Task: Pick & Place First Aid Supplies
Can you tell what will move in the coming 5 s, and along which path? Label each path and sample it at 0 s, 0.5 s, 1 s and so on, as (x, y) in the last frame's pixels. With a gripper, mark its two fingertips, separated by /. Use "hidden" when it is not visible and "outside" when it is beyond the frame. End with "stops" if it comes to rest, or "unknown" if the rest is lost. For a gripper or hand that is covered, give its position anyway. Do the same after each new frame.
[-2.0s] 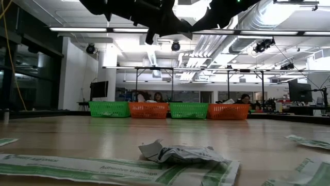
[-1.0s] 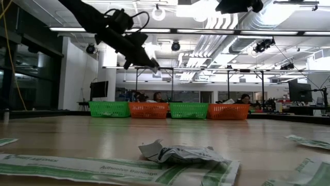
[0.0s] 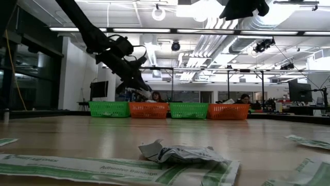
small white packet: (144, 92) (144, 97) (150, 103) stops
green and white wrapped bandage: (311, 142) (311, 142) (311, 142) (311, 142) (311, 142) (311, 142) (310, 141) (306, 138) (302, 135) (272, 104) (241, 72)
robot's left gripper: (147, 90)/(147, 89) (144, 94)/(147, 91) (139, 91)/(143, 88) (148, 60)/(150, 57) (145, 34)/(146, 31) (128, 8)/(127, 3) outside outside outside outside outside
robot's right gripper: (219, 18)/(224, 20) (219, 23)/(224, 25) (219, 26)/(222, 28) (223, 31)/(222, 34) (236, 27)/(229, 33) (289, 54)/(267, 63) (320, 123)/(285, 121) (329, 169)/(294, 159) (308, 165)/(307, 165) (253, 106)/(253, 106) (229, 65)/(229, 65)

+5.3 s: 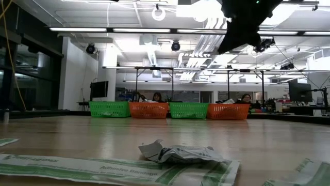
green and white wrapped bandage: (223, 54) (225, 71) (227, 90) (229, 99) (229, 102) stops
robot's left gripper: outside (127, 5)/(130, 3) (135, 3)/(136, 2) outside outside outside outside outside outside outside outside
robot's right gripper: (219, 54)/(219, 54) (223, 68)/(223, 68) (228, 88)/(228, 88) (230, 99)/(230, 99) (228, 99)/(231, 100) (225, 86)/(232, 88) (220, 57)/(226, 61) (213, 24)/(216, 32) outside outside outside

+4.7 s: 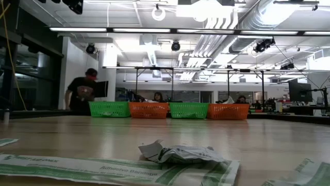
green and white wrapped bandage: (306, 177) (306, 177) (306, 177) (306, 177) (309, 175) (311, 174) (300, 158) (267, 123) (240, 82) (219, 65) (223, 74)
robot's left gripper: outside outside outside outside outside outside outside outside outside outside (95, 6)/(92, 1)
robot's right gripper: outside outside (323, 23)/outside outside outside outside outside (295, 131)/(295, 131) (257, 73)/(257, 73) (229, 58)/(229, 58) (231, 70)/(231, 70)

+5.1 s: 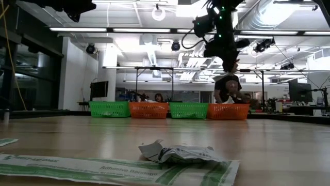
green and white wrapped bandage: (224, 76) (219, 85) (222, 92) (224, 98) (226, 103) (226, 105) (226, 106) (226, 107) (226, 107) (226, 107) hidden
robot's left gripper: (96, 7)/(92, 1) (97, 10)/(94, 5) (97, 10)/(94, 5) (97, 10)/(94, 5) (97, 10)/(94, 5) (97, 11)/(94, 6) (90, 7)/outside (78, 0)/outside (79, 1)/outside stops
robot's right gripper: (232, 71)/(232, 71) (228, 81)/(228, 81) (228, 94)/(228, 94) (234, 98)/(234, 98) (231, 98)/(235, 97) (225, 89)/(230, 88) (205, 55)/(209, 58) (194, 13)/(200, 22) outside/(193, 8) (185, 49)/(187, 65) (203, 124)/(201, 123)

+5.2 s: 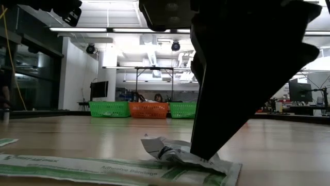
crumpled white packet: (183, 153) (187, 151) (188, 143) (164, 96) (147, 63) (163, 84) (174, 104) (170, 115) (166, 125) stops
green and white wrapped bandage: (192, 176) (188, 171) (175, 163) (150, 120) (133, 90) (148, 109) (158, 124) (153, 126) (148, 128) stops
green and white wrapped bandage: (81, 169) (81, 167) (75, 164) (74, 163) stops
robot's left gripper: (80, 3)/outside (80, 6)/outside (80, 6)/outside (80, 6)/outside (80, 7)/outside (83, 11)/(76, 4) (87, 19)/(82, 13) (85, 52)/(79, 44) stops
robot's right gripper: (202, 152)/(200, 144) (217, 185)/(216, 171) (209, 182)/(210, 180) (179, 108)/(179, 108) (149, 53)/(149, 53) (171, 74)/(171, 74) (182, 108)/(182, 108) (171, 117)/(171, 117) (168, 116)/(174, 117) (162, 124)/(170, 125) (168, 130)/(169, 130)

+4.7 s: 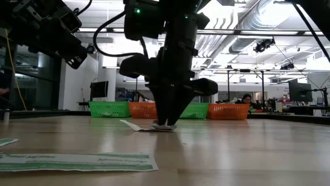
crumpled white packet: (164, 126) (164, 125) (163, 125) (164, 125) (164, 125) (167, 125) (169, 125) (164, 105) (160, 83) (156, 60) (135, 29)
robot's left gripper: (87, 50)/(80, 43) (87, 51)/(80, 43) (86, 51)/(80, 43) (86, 51)/(79, 43) (86, 51)/(79, 43) (86, 51)/(79, 43) (86, 51)/(79, 43) (85, 50)/(78, 42) (85, 50)/(78, 42) (105, 43)/(102, 37) (116, 38)/(115, 34)
robot's right gripper: (163, 127)/(170, 127) (169, 132)/(169, 132) (155, 130)/(166, 131) (152, 112)/(167, 116) (165, 119)/(180, 120) (167, 126)/(179, 127) (172, 127)/(172, 127) (166, 106)/(166, 106) (162, 83)/(162, 83) (157, 60)/(157, 60) (138, 27)/(138, 27)

